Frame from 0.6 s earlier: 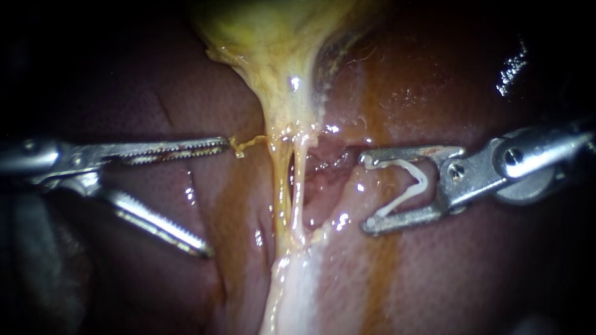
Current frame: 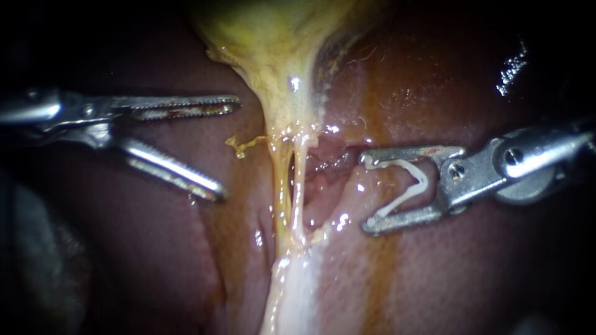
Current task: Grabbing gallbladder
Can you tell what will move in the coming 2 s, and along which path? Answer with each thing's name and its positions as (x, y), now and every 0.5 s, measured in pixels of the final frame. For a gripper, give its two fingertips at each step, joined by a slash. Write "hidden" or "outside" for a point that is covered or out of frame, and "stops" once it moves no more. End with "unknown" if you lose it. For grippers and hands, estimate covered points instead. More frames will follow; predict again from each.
left gripper: (239, 103)/(224, 196) (264, 113)/(259, 164) (260, 114)/(256, 149) (256, 116)/(253, 134) (237, 90)/(234, 102)

